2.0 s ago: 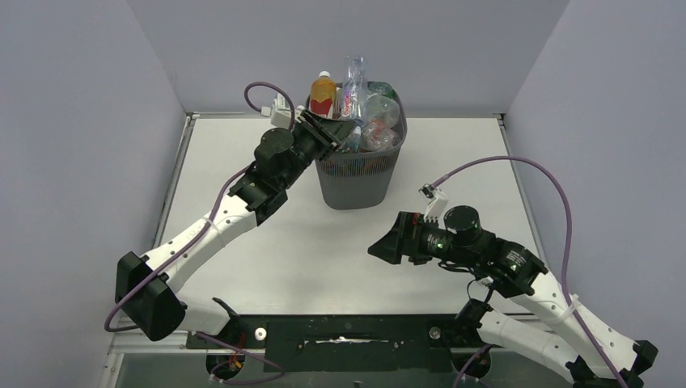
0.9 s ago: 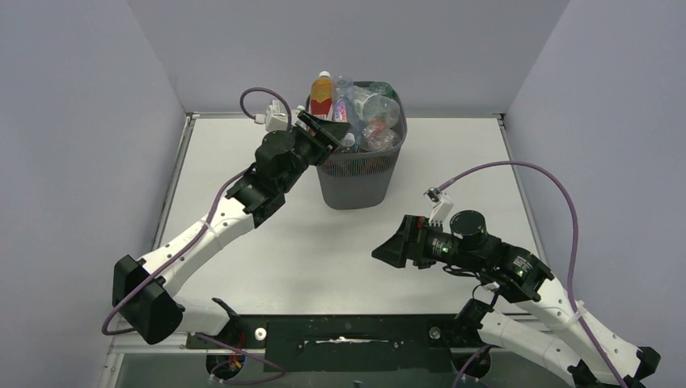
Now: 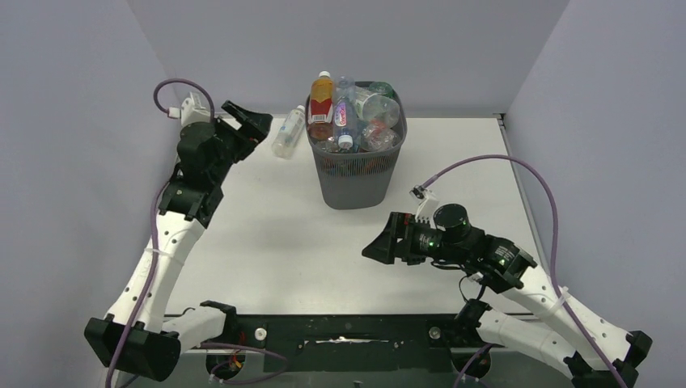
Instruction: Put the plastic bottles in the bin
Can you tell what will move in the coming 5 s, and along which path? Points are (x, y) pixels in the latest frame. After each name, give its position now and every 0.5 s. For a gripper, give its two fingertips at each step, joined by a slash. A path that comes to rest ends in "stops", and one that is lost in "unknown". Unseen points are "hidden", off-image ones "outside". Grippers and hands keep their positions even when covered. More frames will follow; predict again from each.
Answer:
clear bottle with white and blue label: (288, 132) (288, 132) (288, 132) (290, 131) (288, 134) (276, 115) (278, 132) (288, 144) (295, 145) (300, 141) (314, 130)
robot's left gripper: (252, 134)/(271, 116) (254, 140)/(280, 133) (261, 134)/(286, 133) (272, 140)/(295, 140) (277, 145)/(292, 144) (264, 140)/(281, 137) (267, 162)/(278, 157) (284, 178)/(286, 170) (293, 174)/(290, 165) (296, 174)/(293, 164) (300, 164)/(300, 155)
robot's right gripper: (363, 252)/(386, 251) (352, 246)/(378, 246) (343, 241)/(370, 243) (342, 238)/(369, 240) (341, 234)/(368, 238) (342, 224)/(369, 226) (323, 199)/(350, 198) (306, 147)/(333, 145) (294, 142)/(319, 140) (283, 153)/(306, 151) (290, 143)/(307, 143)

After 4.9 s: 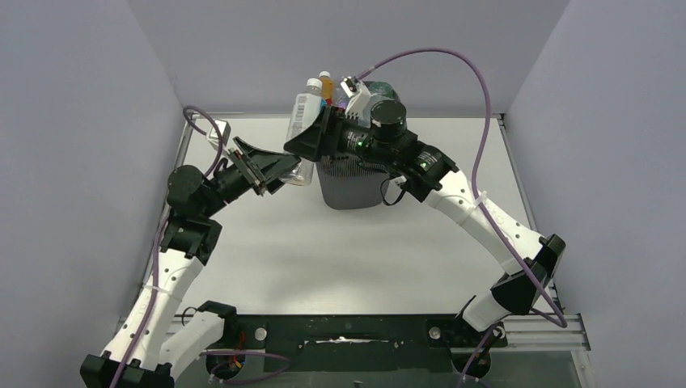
clear bottle with white and blue label: (304, 134) (374, 101) (393, 92) (384, 109) (399, 140) (442, 187) (459, 208) (466, 214) (466, 215) (464, 216) (458, 194)
robot's left gripper: (299, 166)/(299, 157) (300, 151)/(304, 145) (308, 137)/(316, 131) (309, 138)/(317, 132) (307, 137)/(316, 131) (308, 139)/(316, 133) (305, 141)/(313, 136) (302, 135)/(309, 130) (297, 140)/(304, 136) (295, 146)/(303, 141) (296, 149)/(305, 143)
robot's right gripper: (288, 145)/(305, 145) (357, 99)/(374, 100) (381, 96)/(397, 99) (371, 96)/(387, 98) (359, 100)/(375, 102) (368, 116)/(388, 119) (452, 144)/(483, 161) (450, 202)/(480, 218) (448, 217)/(478, 232) (449, 217)/(475, 230) (445, 211)/(463, 220)

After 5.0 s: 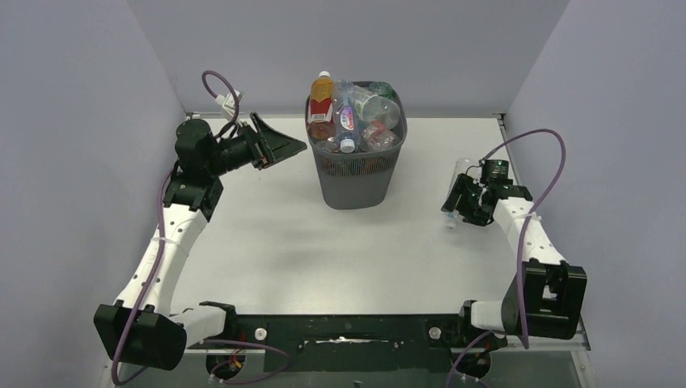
clear bottle with white and blue label: (458, 192) (455, 140) (428, 97) (385, 79) (372, 86) (364, 90) stops
robot's left gripper: (296, 149)/(305, 144) (294, 151)/(304, 144) (291, 151)/(302, 144) (290, 145)/(301, 139) (290, 145)/(301, 138) (290, 144)/(301, 138) (290, 144)/(301, 137) (291, 144)/(301, 137) (290, 145)/(301, 139) (284, 152)/(298, 147) (269, 176)/(290, 169)
robot's right gripper: (445, 210)/(463, 219) (448, 171)/(467, 179) (411, 112)/(430, 115) (376, 108)/(391, 111) (364, 114)/(379, 117) (362, 116)/(379, 119) (364, 117)/(381, 119) (364, 118)/(384, 121) (377, 130)/(404, 131) (407, 200)/(435, 203) (420, 218)/(450, 225)

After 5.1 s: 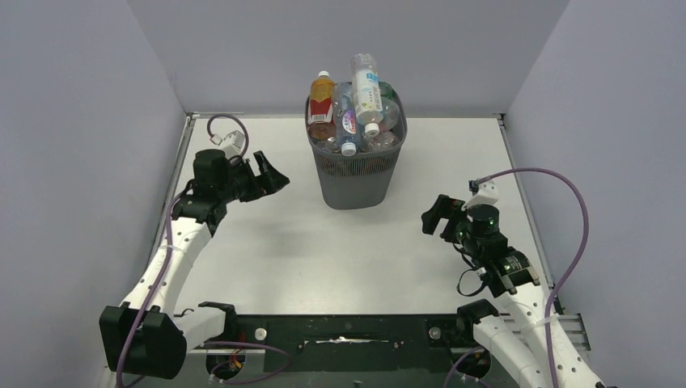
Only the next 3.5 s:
robot's left gripper: (266, 186)/(288, 179) (253, 189)/(277, 183) (222, 197)/(249, 189) (217, 201)/(244, 195) stops
robot's right gripper: (424, 215)/(455, 221) (465, 207)/(496, 220) (471, 204)/(502, 216) (471, 199)/(501, 210) (463, 197)/(494, 205) stops

